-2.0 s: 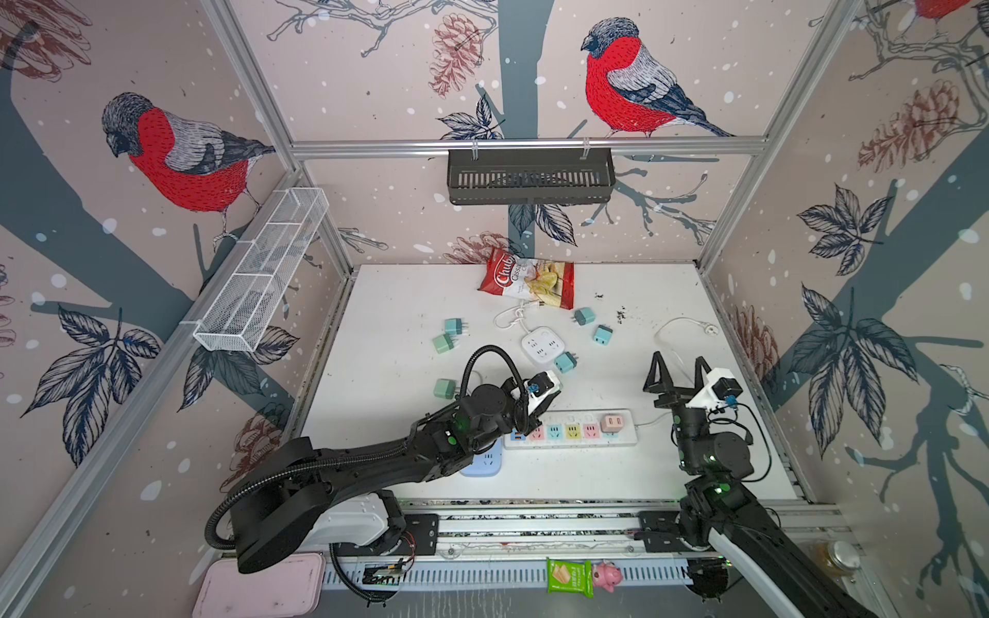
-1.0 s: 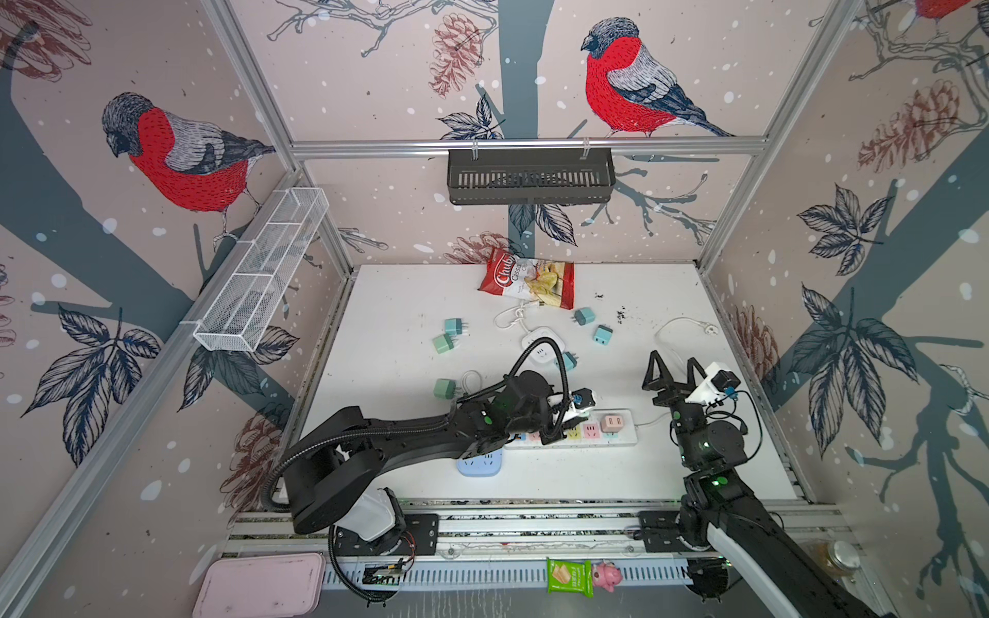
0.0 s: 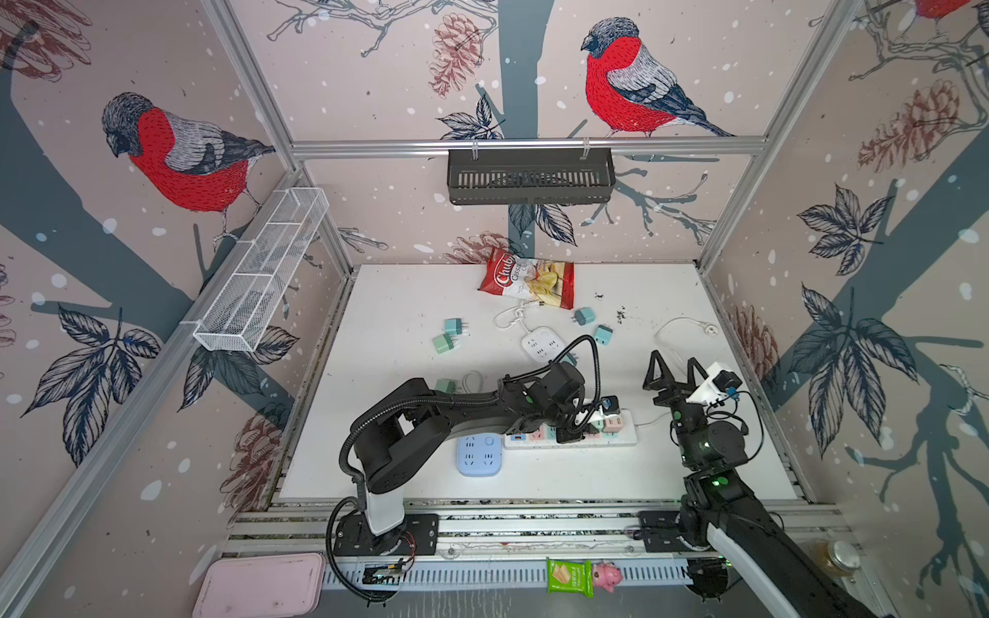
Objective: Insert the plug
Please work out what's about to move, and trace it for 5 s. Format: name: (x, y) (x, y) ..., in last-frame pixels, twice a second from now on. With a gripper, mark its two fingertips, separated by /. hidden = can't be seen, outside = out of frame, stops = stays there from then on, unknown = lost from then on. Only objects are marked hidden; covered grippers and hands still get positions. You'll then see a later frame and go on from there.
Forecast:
left gripper: (593, 417)/(595, 433) (593, 416)/(595, 432) (593, 415)/(594, 433) (591, 413)/(592, 438) (590, 411)/(590, 443) (552, 392)/(567, 421) (486, 354)/(524, 365) (466, 328)/(501, 328) (466, 314)/(494, 321) (461, 320)/(491, 327) (457, 324)/(490, 332)
right gripper: (655, 351)/(692, 358) (655, 351)/(692, 358) (655, 351)/(693, 358) (656, 351)/(693, 358) (656, 351)/(694, 358) (662, 351)/(699, 363) (660, 343)/(691, 363) (640, 331)/(661, 353) (616, 335)/(631, 355) (580, 346)/(598, 359) (557, 355)/(576, 363)

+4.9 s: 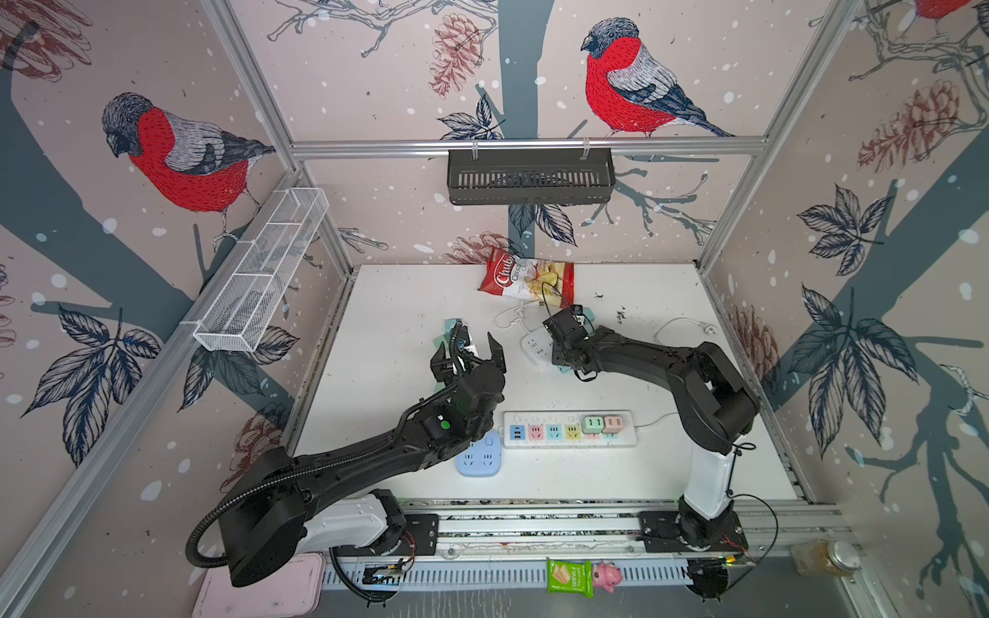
teal plug adapter: (566, 362) (566, 363) (563, 367) (558, 369) (551, 372) (549, 375) hidden hidden hidden hidden hidden
right gripper: (553, 354)/(573, 362) (562, 357)/(580, 365) (560, 359)/(578, 367) (556, 362)/(570, 376) (550, 364)/(560, 381) (544, 367)/(557, 379) (536, 368)/(547, 380) (527, 377)/(537, 391) (518, 384)/(529, 400) stops

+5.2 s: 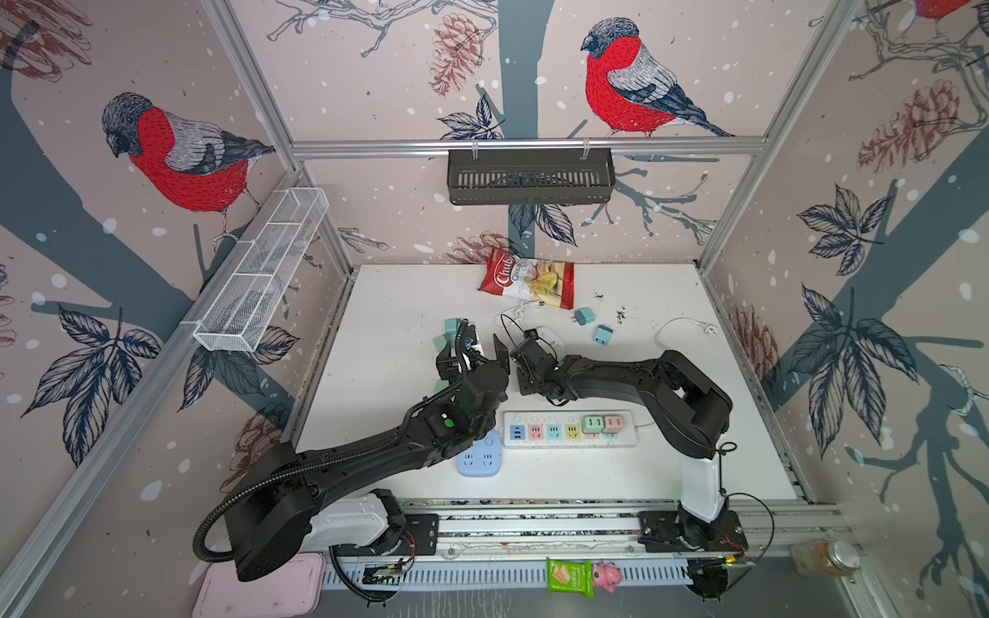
teal plug adapter: hidden hidden (609, 357) (613, 365) (605, 376) (588, 388) (591, 388) (595, 390) (596, 390) (600, 386) hidden
left gripper: (462, 324)/(494, 334) (465, 326)/(498, 335) (466, 328)/(502, 339) (483, 338)/(520, 350) (516, 353)/(553, 370) (542, 359)/(572, 386) (563, 367)/(587, 400) (580, 368)/(599, 404) (594, 367)/(607, 401) (604, 370)/(613, 395) (607, 378)/(616, 393)
right gripper: (516, 379)/(527, 394) (527, 379)/(539, 392) (580, 362)/(601, 363) (601, 366)/(624, 361) (594, 381)/(615, 368) (578, 395)/(596, 379) (584, 398)/(600, 379) (588, 400)/(602, 381) (590, 399)/(604, 381) (595, 397)/(611, 379) (600, 400)/(621, 378)

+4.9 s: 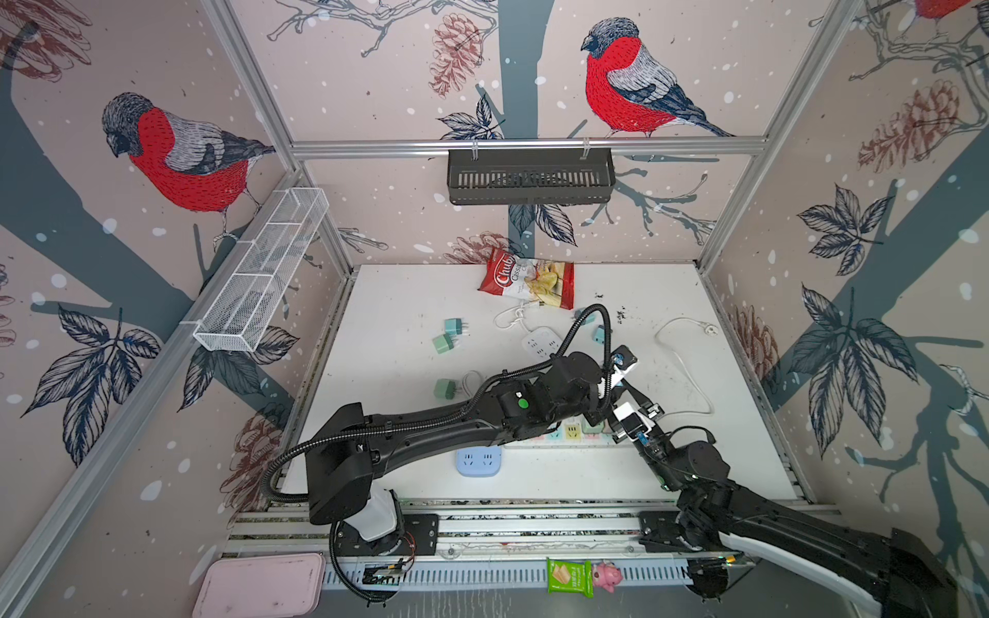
left gripper: (607, 377)/(615, 392) (607, 380)/(617, 396) (596, 379)/(607, 393) (561, 362)/(572, 373) (541, 363)/(549, 375) (534, 383)/(539, 396) (537, 398)/(541, 410) (542, 403)/(545, 416) (555, 407)/(558, 420) (572, 411)/(575, 425) (576, 419)/(578, 434)
right gripper: (601, 399)/(620, 379) (596, 405)/(624, 376) (593, 407)/(632, 372) (634, 370)/(681, 358) (665, 348)/(708, 351) stops

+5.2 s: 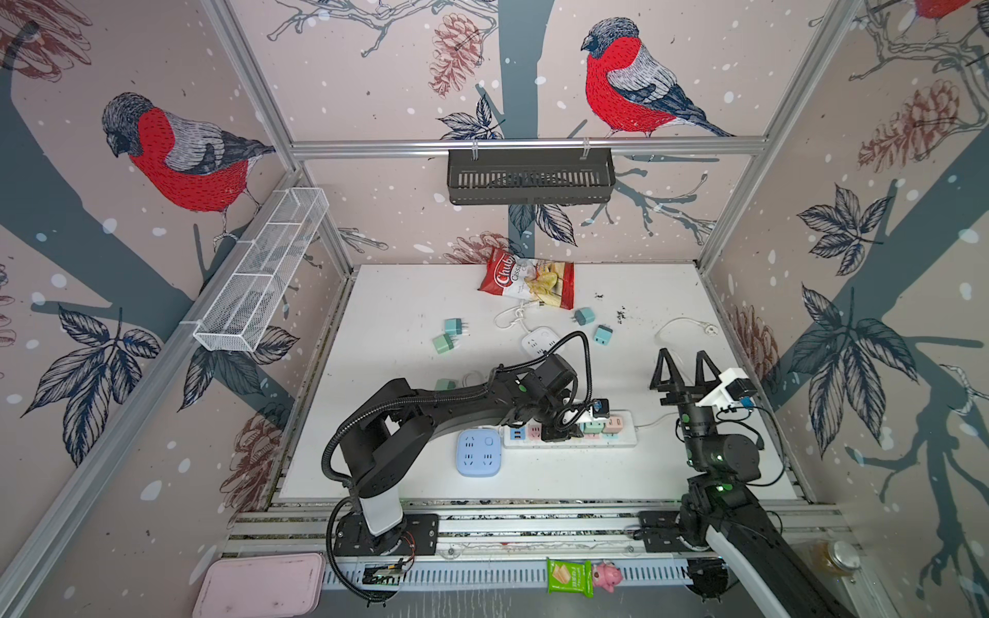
left gripper: (576, 419)/(578, 434) (576, 419)/(578, 434) (575, 417)/(576, 433) (574, 414)/(575, 436) (573, 412)/(574, 440) (547, 373)/(557, 396) (515, 325)/(536, 341) (488, 287)/(519, 296) stops
right gripper: (663, 348)/(702, 351) (663, 348)/(702, 351) (663, 348)/(702, 351) (662, 348)/(701, 351) (661, 349)/(700, 351) (656, 345)/(686, 356) (650, 340)/(668, 362) (634, 333)/(641, 363) (597, 328)/(597, 349) (588, 329)/(588, 347) (586, 328)/(588, 345)

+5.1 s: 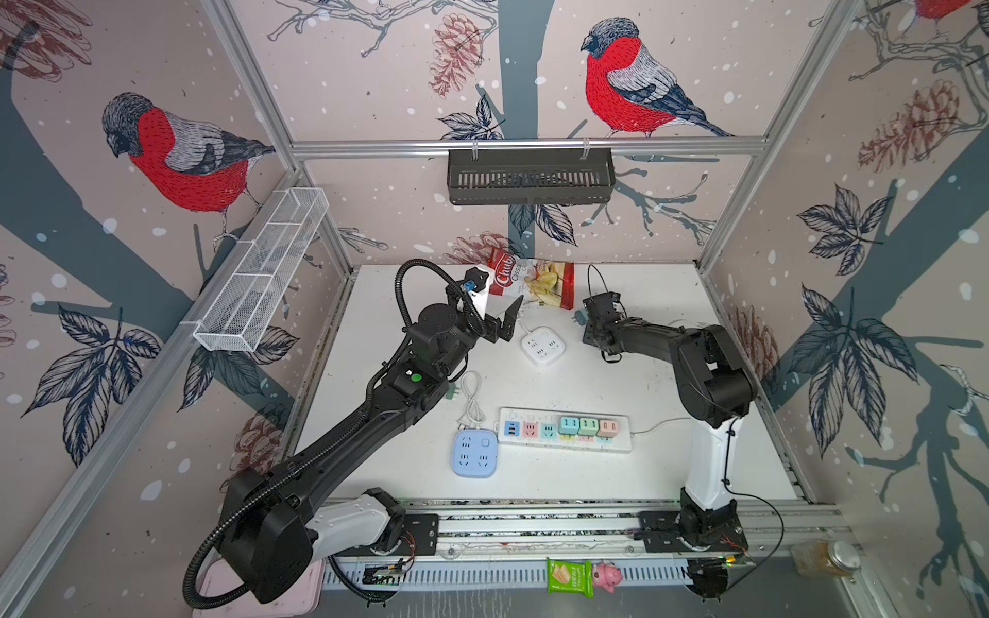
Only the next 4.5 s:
right gripper: (586, 328)/(587, 345) (584, 341)/(585, 358) (564, 368)/(569, 385) (574, 363)/(576, 379) (590, 362)/(589, 379) (604, 369)/(602, 387) (610, 365)/(608, 385) (612, 354)/(611, 374) (612, 343)/(614, 363) (592, 341)/(592, 358)

